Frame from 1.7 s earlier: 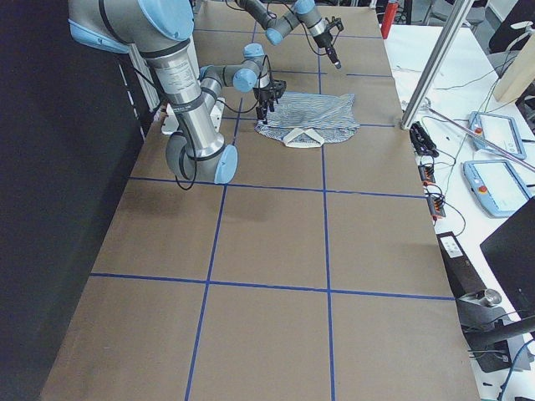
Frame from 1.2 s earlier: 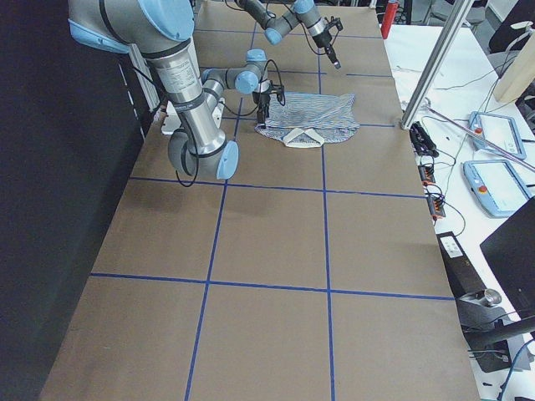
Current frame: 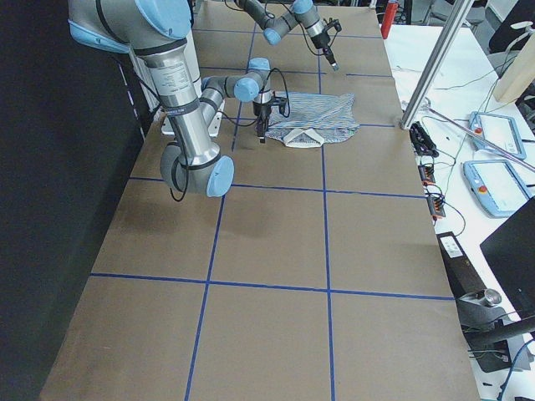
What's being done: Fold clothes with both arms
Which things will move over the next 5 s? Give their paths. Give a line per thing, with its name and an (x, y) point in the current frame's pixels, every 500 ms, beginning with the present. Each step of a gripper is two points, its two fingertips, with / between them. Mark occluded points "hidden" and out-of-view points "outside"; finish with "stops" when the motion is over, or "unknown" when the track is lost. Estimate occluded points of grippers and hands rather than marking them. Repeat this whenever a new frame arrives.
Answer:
robot's right gripper: (267, 132)/(264, 143) (283, 118)/(281, 129) (290, 120)/(288, 131) (289, 124)/(288, 134) (292, 131)/(290, 142) (290, 139)/(289, 150) (307, 126)/(306, 137) (319, 122)/(318, 133) (321, 126)/(321, 137) (328, 137)/(329, 148) (322, 125)/(322, 137)

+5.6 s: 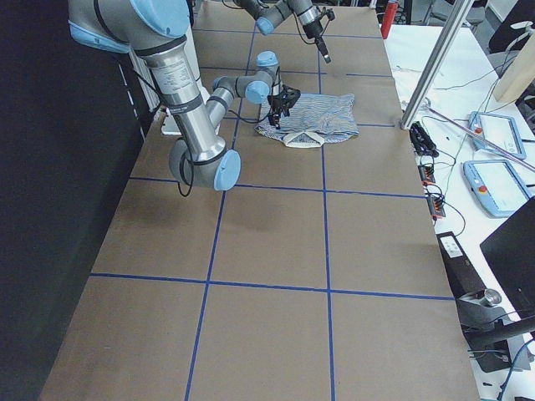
robot's left gripper: (328, 62)/(329, 64) (328, 62)/(329, 64) (328, 62)/(329, 65) (328, 63)/(329, 65) (327, 63)/(329, 65) (327, 63)/(329, 65) (327, 63)/(329, 65) (313, 68)/(315, 69) (276, 83)/(280, 86) (258, 91)/(261, 94) (255, 93)/(257, 96)
robot's right gripper: (288, 117)/(279, 130) (273, 121)/(262, 130) (266, 126)/(255, 135) (264, 128)/(255, 135) (264, 128)/(256, 134) (265, 130)/(262, 132) (264, 129)/(264, 130) (263, 125)/(262, 125) (258, 126)/(257, 126) stops

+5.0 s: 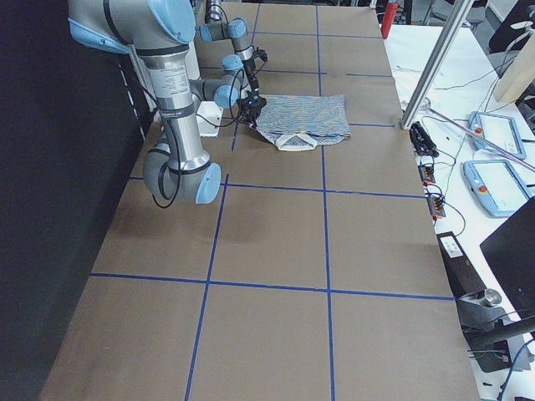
striped shirt with white collar: (301, 120) (301, 120) (299, 120) (295, 119) (291, 118) (297, 119) (305, 121) (311, 123) stops
robot's left gripper: (255, 93)/(258, 96) (253, 95)/(255, 98) (252, 97)/(252, 98) (252, 91)/(252, 91) (254, 72)/(254, 72) (284, 71)/(284, 71) (303, 76)/(303, 76) (329, 84)/(329, 84) (343, 78)/(346, 81) (338, 58)/(339, 61) (340, 14)/(337, 19)
robot's right gripper: (255, 128)/(255, 128) (255, 128)/(255, 128) (255, 128)/(255, 128) (254, 127)/(253, 127) (249, 120)/(248, 120) (287, 117)/(286, 118) (312, 122)/(311, 122) (336, 131)/(334, 133) (359, 119)/(349, 131) (357, 144)/(349, 160) (358, 202)/(359, 225)

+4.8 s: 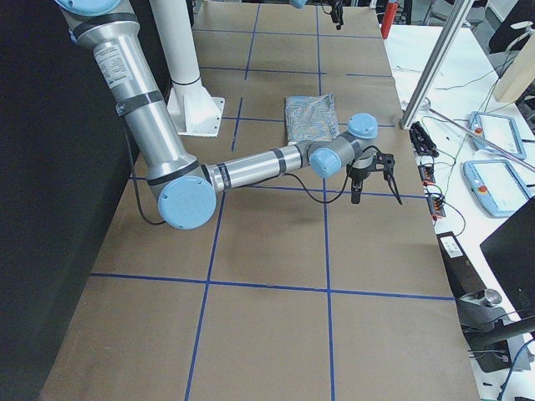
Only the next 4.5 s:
robot's left gripper: (341, 28)/(339, 32) outside/(328, 0) outside outside stops
robot's right gripper: (357, 182)/(356, 202) (346, 235)/(351, 261) (314, 247)/(319, 275) (306, 245)/(310, 273) (303, 243)/(307, 271) (302, 239)/(307, 267) (302, 233)/(306, 260) (302, 233)/(307, 261) (304, 232)/(309, 260) (296, 240)/(299, 268)

